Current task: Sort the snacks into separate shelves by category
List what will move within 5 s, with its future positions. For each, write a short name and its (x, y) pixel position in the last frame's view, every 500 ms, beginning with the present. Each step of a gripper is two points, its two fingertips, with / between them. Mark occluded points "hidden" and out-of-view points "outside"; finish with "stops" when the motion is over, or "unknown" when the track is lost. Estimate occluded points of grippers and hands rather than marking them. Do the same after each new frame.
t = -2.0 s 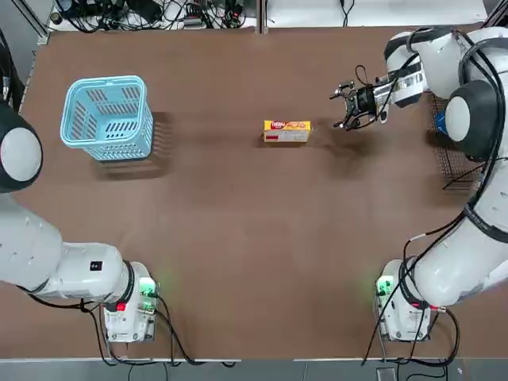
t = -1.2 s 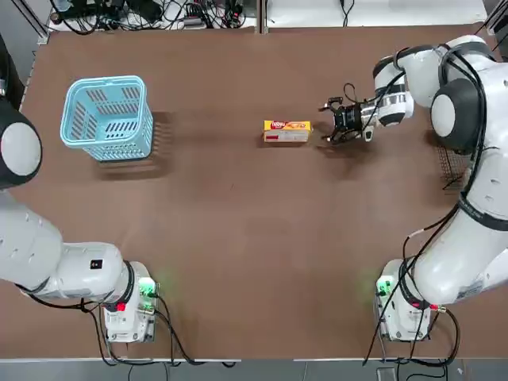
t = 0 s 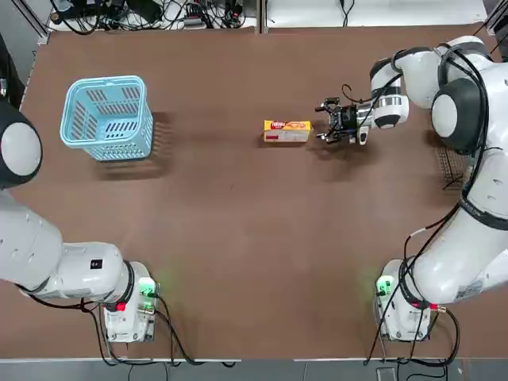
yellow wafer box: (287, 131) (287, 131) (287, 131) (287, 131) (287, 130) (287, 129) (313, 122) (344, 112) (377, 93) (411, 80) (434, 67)
right gripper: (315, 110)/(317, 137) (313, 110)/(314, 137) (310, 113)/(311, 140) (306, 115)/(307, 140) (306, 119)/(303, 136) (306, 117)/(303, 131) (328, 101)/(333, 114) (354, 83)/(363, 91) (381, 64)/(391, 66) (411, 57)/(417, 55) (432, 49)/(436, 45)

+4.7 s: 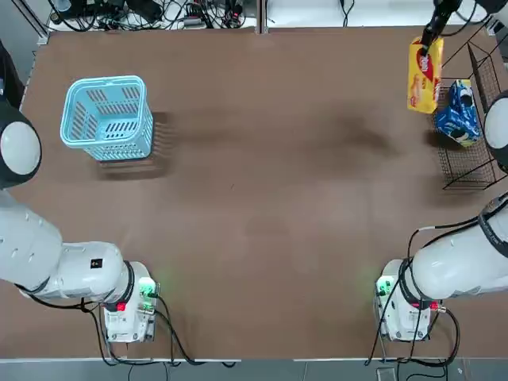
yellow wafer box: (425, 75) (440, 63) (460, 53) (478, 49) (481, 48) (478, 48) (479, 48) (486, 47) (495, 46) (490, 48) (487, 49)
right gripper: (423, 54)/(428, 51) (438, 45)/(442, 41) (457, 37)/(460, 34) (474, 33)/(478, 30) (477, 33)/(482, 30) (477, 33)/(480, 30) (482, 33)/(475, 31) (490, 32)/(481, 30) (500, 31)/(489, 29) (495, 32)/(483, 30) (493, 33)/(479, 31)

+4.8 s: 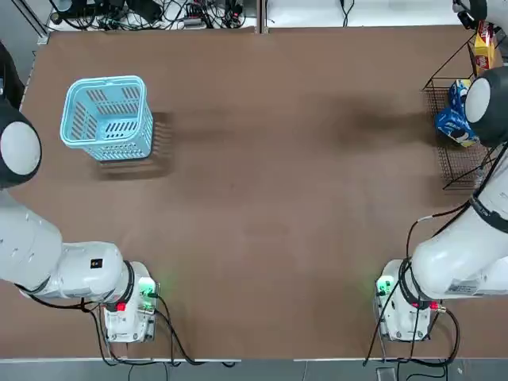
yellow wafer box: (487, 49) (487, 50) (488, 50) (483, 64) stops
right gripper: (492, 33)/(479, 31) (494, 33)/(480, 32) (496, 33)/(481, 32) (498, 33)/(473, 38) (493, 33)/(466, 38) (478, 30)/(458, 36) (460, 25)/(448, 33) (422, 23)/(403, 32) (409, 19)/(385, 28) (411, 17)/(385, 23) outside

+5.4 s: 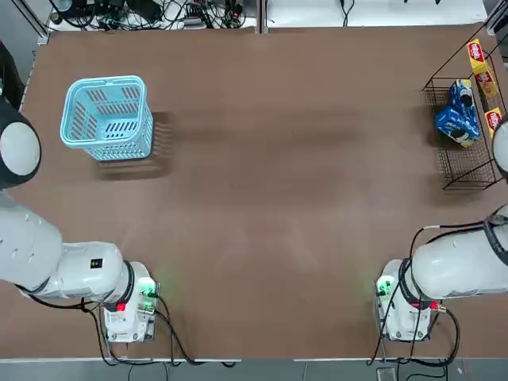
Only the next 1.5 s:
right gripper: (437, 4)/(406, 2) (449, 21)/(417, 21) stops

